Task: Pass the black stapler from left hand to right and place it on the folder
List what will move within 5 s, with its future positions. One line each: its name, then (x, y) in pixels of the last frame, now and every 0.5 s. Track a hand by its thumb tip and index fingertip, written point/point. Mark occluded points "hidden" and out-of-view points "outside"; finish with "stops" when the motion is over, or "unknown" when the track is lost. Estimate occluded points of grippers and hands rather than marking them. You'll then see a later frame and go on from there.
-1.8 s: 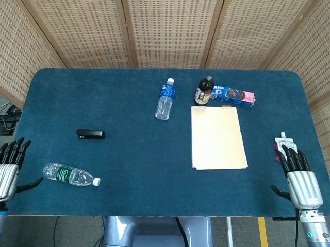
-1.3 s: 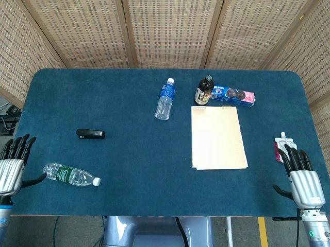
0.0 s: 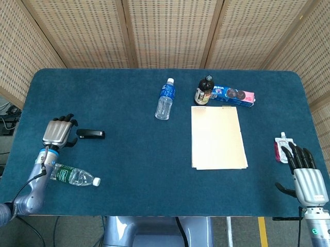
black stapler: (91, 134) (91, 134) (91, 134) (93, 133) (112, 132) (139, 132) (159, 135) (166, 137) stops
left hand: (77, 138)/(77, 126) (82, 138)/(82, 125) (87, 140)/(88, 128) (93, 139)/(94, 128) (111, 138)/(113, 125) (138, 139)/(141, 126) (159, 141)/(163, 129) (167, 143)/(172, 130) (166, 142)/(172, 128) (159, 135)/(167, 117) (110, 133)/(110, 103)
right hand: (275, 183)/(282, 147) (278, 182)/(286, 145) (280, 181)/(288, 144) (280, 180)/(289, 144) (283, 179)/(293, 143) (288, 178)/(299, 142) (292, 176)/(304, 141) (293, 175)/(306, 140) (293, 175)/(306, 139) (292, 176)/(305, 140) (285, 179)/(295, 143)

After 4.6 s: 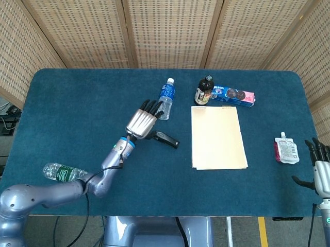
left hand: (156, 132)/(163, 113) (99, 134)/(96, 101) (61, 154)/(52, 118) (48, 165)/(37, 130) (47, 163)/(34, 128) (45, 161)/(32, 126) (45, 160)/(31, 125) (45, 160)/(32, 126) (46, 160)/(33, 125) stops
right hand: (292, 177)/(305, 140) (284, 179)/(293, 143) (272, 178)/(278, 142) (237, 169)/(236, 141) (191, 164)/(187, 140) (168, 154)/(163, 134) (162, 150)/(158, 130) (162, 148)/(160, 127) (166, 147)/(166, 127) (169, 147)/(169, 129) (172, 145)/(172, 130)

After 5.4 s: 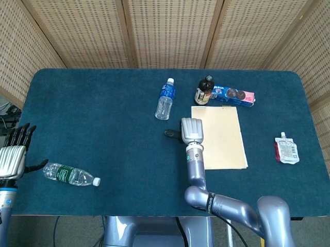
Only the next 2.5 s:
black stapler: (178, 135) (201, 126) (209, 130) (210, 134) (210, 137) (211, 137)
right hand: (180, 140)/(181, 125) (202, 133)/(205, 118) (209, 136)/(214, 123) (211, 141)/(216, 126) (213, 145)/(218, 128) (218, 143)/(222, 119)

